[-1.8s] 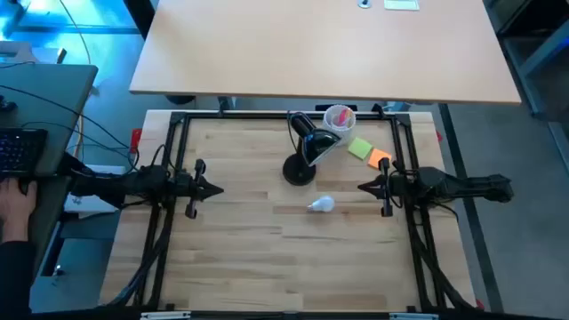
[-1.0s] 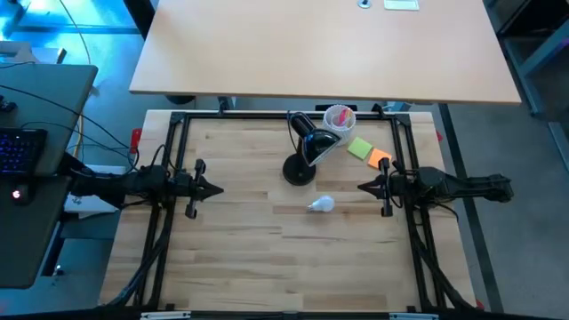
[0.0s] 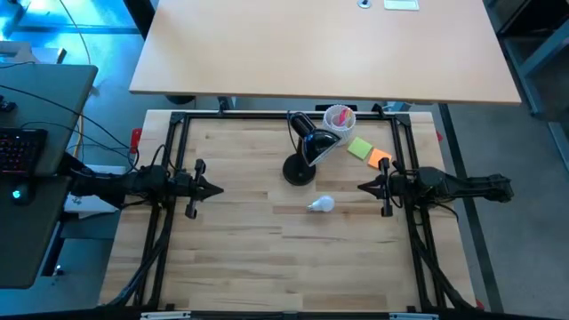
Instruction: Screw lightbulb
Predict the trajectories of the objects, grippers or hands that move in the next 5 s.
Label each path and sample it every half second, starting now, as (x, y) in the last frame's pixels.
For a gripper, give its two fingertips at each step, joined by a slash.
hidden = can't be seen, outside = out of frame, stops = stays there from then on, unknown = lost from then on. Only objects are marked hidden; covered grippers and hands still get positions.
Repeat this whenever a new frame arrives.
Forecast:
white light bulb: (323, 204) (323, 204) (323, 204) (323, 204) (323, 204) (323, 204) (322, 204) (322, 203) (321, 202) (321, 193) (333, 204)
robot's left gripper: (223, 190)/(223, 191) (223, 190)/(223, 191) (223, 190)/(223, 190) (223, 190)/(223, 190) (222, 187)/(222, 188) (221, 187)/(221, 187) (221, 187)/(221, 187) (221, 187)/(221, 187) (219, 184)/(219, 184) (208, 177)/(208, 177) (212, 179)/(212, 179)
robot's right gripper: (357, 187)/(357, 187) (362, 186)/(362, 186) (370, 180)/(370, 180) (347, 194)/(347, 192) (338, 202)/(338, 184) (332, 210)/(329, 190) (322, 217)/(317, 197) (324, 214)/(321, 199) (321, 210)/(319, 197) (319, 201)/(321, 187) (332, 214)/(333, 196)

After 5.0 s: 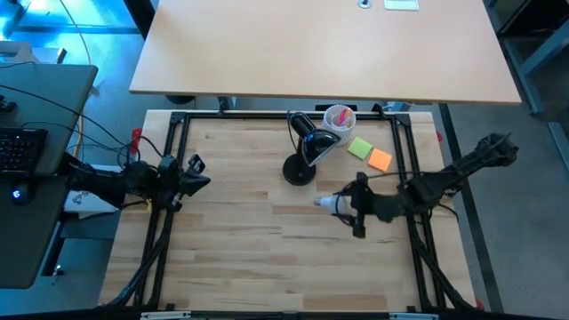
white light bulb: (333, 204) (336, 193) (339, 182) (341, 177) (340, 181) (339, 187) (338, 195) (336, 197) (336, 198) stops
black desk lamp: (309, 150) (309, 150) (309, 150) (310, 150) (312, 150) (308, 159) (300, 175) stops
robot's left gripper: (212, 179)/(212, 179) (239, 168)/(239, 169) (266, 140)/(269, 146) (300, 133)/(305, 145) (309, 130)/(312, 139) (305, 147)/(305, 150) (293, 159)/(296, 166) (271, 159)/(275, 173) (290, 157)/(293, 171) (301, 151)/(305, 164) (304, 162)/(305, 164)
robot's right gripper: (332, 214)/(333, 196) (336, 213)/(340, 195) (335, 198)/(341, 181) (336, 187)/(344, 172) (334, 189)/(342, 174) (336, 197)/(343, 180) (335, 205)/(341, 187) (332, 207)/(338, 189) stops

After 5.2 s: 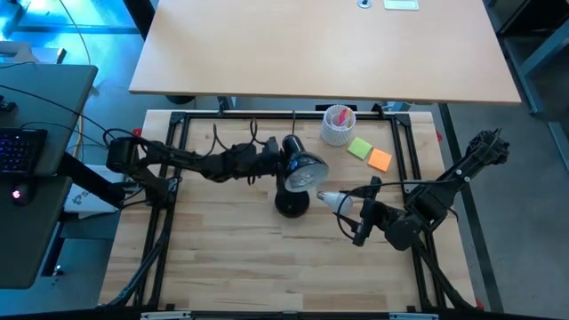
white light bulb: (337, 202) (337, 202) (338, 207) (326, 195) (315, 182) (316, 176) (325, 178) (331, 184) (339, 189) (341, 193) (337, 191)
black desk lamp: (300, 176) (301, 177) (302, 178) (302, 178) (302, 178) (305, 177) (312, 178) stops
robot's left gripper: (303, 161)/(304, 163) (306, 161)/(306, 163) (298, 162)/(300, 175) (275, 148)/(278, 162) (282, 142)/(280, 153) (289, 147)/(283, 155) (286, 147)/(281, 157) (289, 145)/(284, 157) (300, 144)/(291, 157) (302, 141)/(293, 155) (304, 142)/(295, 158)
robot's right gripper: (333, 211)/(339, 193) (333, 211)/(339, 193) (335, 218)/(339, 199) (322, 213)/(328, 193) (307, 190)/(316, 173) (310, 179)/(320, 163) (318, 182)/(329, 167) (329, 195)/(338, 178) (340, 206)/(348, 188) (336, 204)/(345, 187) (332, 200)/(340, 183)

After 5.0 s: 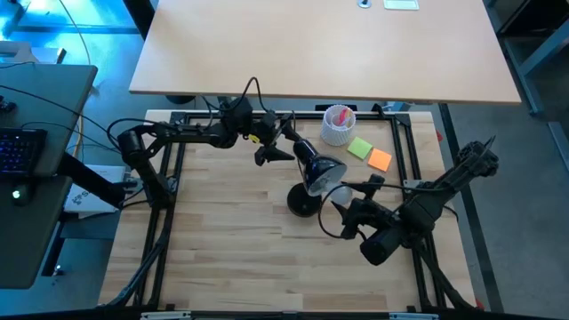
white light bulb: (337, 191) (330, 189) (332, 188) (329, 181) (322, 174) (320, 171) (318, 166) stops
robot's left gripper: (304, 142)/(295, 158) (312, 145)/(301, 161) (314, 152)/(300, 167) (311, 150)/(297, 163) (309, 149)/(296, 161) (309, 150)/(297, 161) stops
robot's right gripper: (332, 200)/(341, 183) (325, 200)/(332, 183) (328, 198)/(336, 180) (325, 186)/(334, 170) (313, 180)/(320, 163) (311, 171)/(316, 154) (307, 167)/(314, 150) (303, 162)/(315, 152) (301, 159)/(315, 152) (303, 158)/(318, 144) (303, 157)/(318, 145)

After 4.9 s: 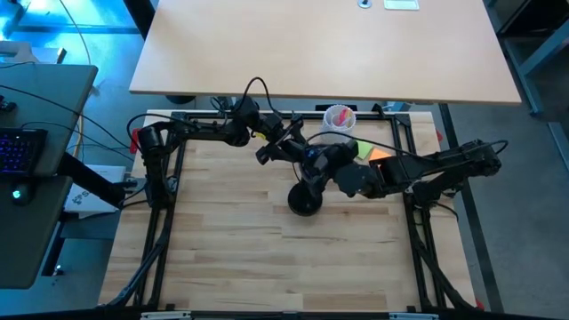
white light bulb: (317, 163) (319, 164) (320, 165) (317, 171) (308, 183) (311, 177) stops
black desk lamp: (310, 172) (311, 172) (312, 173) (309, 177) (300, 185) (302, 181) stops
robot's right gripper: (303, 158)/(318, 145) (308, 146)/(319, 147) (318, 146)/(329, 149) (329, 151)/(343, 142) (326, 192)/(327, 174) (336, 201)/(338, 185) (312, 191)/(310, 182) (308, 180)/(305, 171) (306, 176)/(305, 164) (300, 175)/(309, 158) (297, 168)/(312, 159)

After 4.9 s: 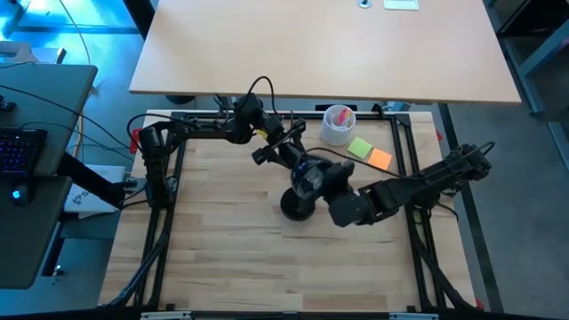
robot's right gripper: (297, 168)/(312, 158) (300, 171)/(316, 156) (305, 175)/(316, 155) (312, 184)/(314, 167) (308, 180)/(306, 165) (305, 173)/(316, 157) (305, 178)/(316, 163) (323, 181)/(330, 164) (313, 191)/(309, 180) (306, 178)/(303, 166) (302, 172)/(309, 154)

